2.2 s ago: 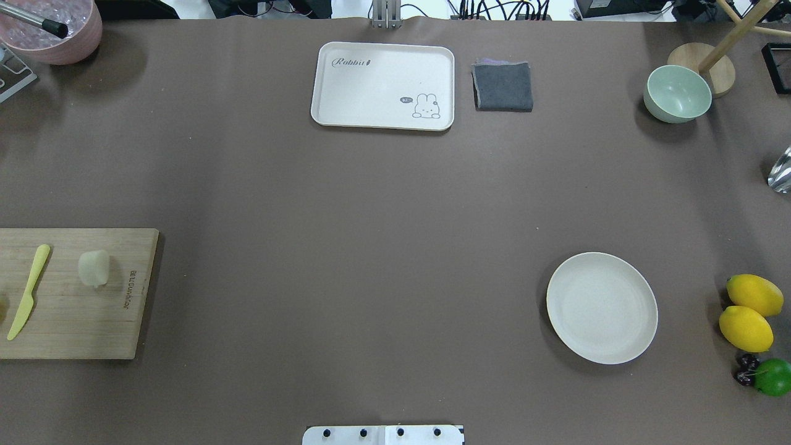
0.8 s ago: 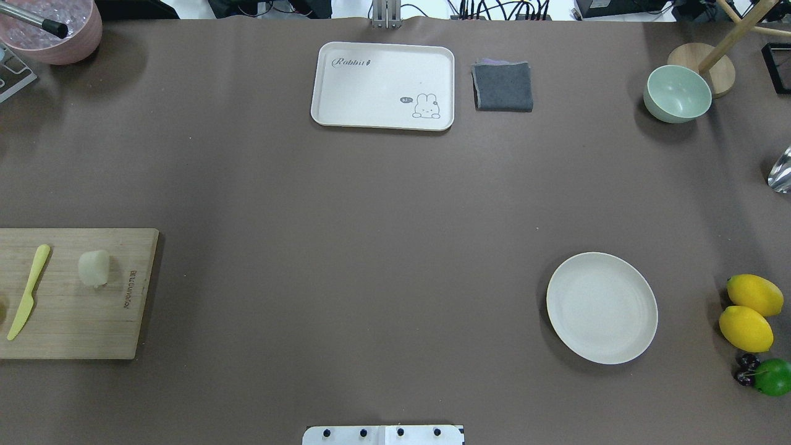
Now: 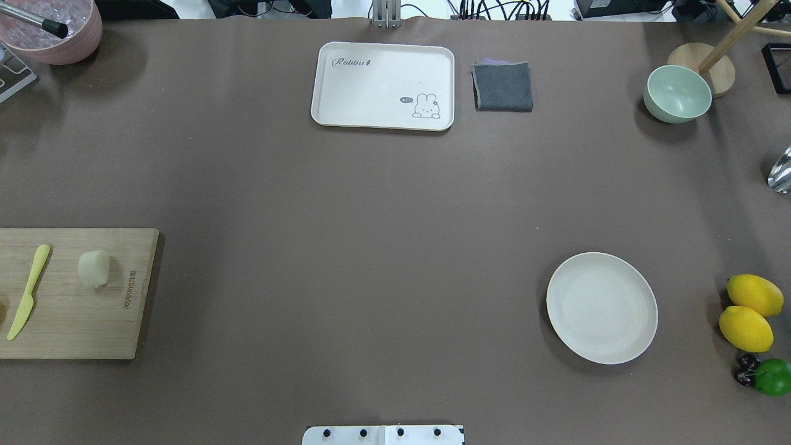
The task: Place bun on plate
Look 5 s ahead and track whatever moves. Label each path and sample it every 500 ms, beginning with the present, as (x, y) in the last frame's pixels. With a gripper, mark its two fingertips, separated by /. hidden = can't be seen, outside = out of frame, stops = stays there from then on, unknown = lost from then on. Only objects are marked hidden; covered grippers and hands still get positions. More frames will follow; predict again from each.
round white plate: (602, 308) (602, 308) (602, 308) (602, 308) (602, 308) (602, 308) (600, 308) (599, 309) (594, 307) (529, 277) (464, 246)
robot's left gripper: outside outside outside outside outside/(5, 188) (14, 209)/(55, 194) (42, 212)/(83, 194) (51, 212)/(91, 192) (54, 210)/(95, 191) (66, 229)/(109, 213) (54, 259)/(97, 246)
robot's right gripper: outside outside outside (784, 153)/outside (715, 180)/(759, 174) (670, 208)/(712, 200) (642, 255)/(679, 248) (623, 287)/(654, 281) (627, 290)/(640, 288) (594, 269)/(595, 269) (513, 241)/(515, 241)

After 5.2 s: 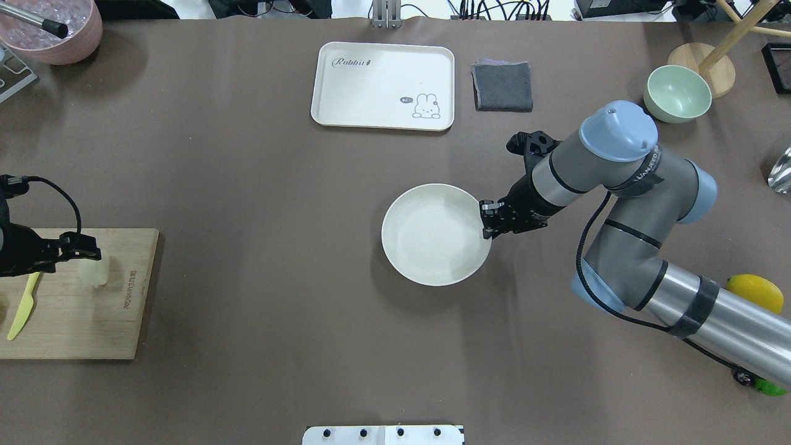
round white plate: (436, 234) (409, 233) (398, 239) stops
small white bun: (94, 268) (94, 268) (94, 268) (95, 268) (104, 264) (194, 222) (290, 213) (365, 223) (386, 239) (390, 246) (393, 250)
robot's left gripper: (56, 266)/(99, 254) (67, 272)/(103, 263) (78, 269)/(103, 263) (88, 267)/(103, 263) (98, 262)/(110, 259) (177, 225)/(190, 222) (288, 199)/(301, 194) (357, 218)/(370, 214) (381, 238)/(394, 234) (387, 247)/(405, 242) (371, 240)/(415, 226)
robot's right gripper: (487, 235)/(489, 235) (459, 235)/(461, 236) (448, 241)/(451, 241) (435, 235)/(462, 239) (435, 213)/(477, 221) (478, 177)/(519, 187) (567, 152)/(606, 160) (621, 156)/(660, 160) (628, 159)/(666, 164) stops

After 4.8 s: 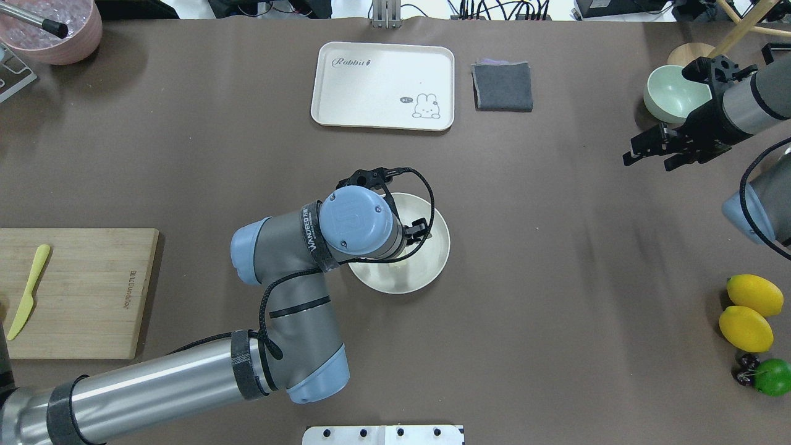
robot's left gripper: (377, 248)/(414, 237) (330, 212)/(376, 200) (181, 164)/(226, 168) outside/(51, 129) outside outside outside outside stops
robot's right gripper: (627, 161)/(665, 165) (633, 154)/(672, 160) (704, 123)/(745, 124) outside outside outside outside outside outside (783, 157)/outside (789, 162)/outside

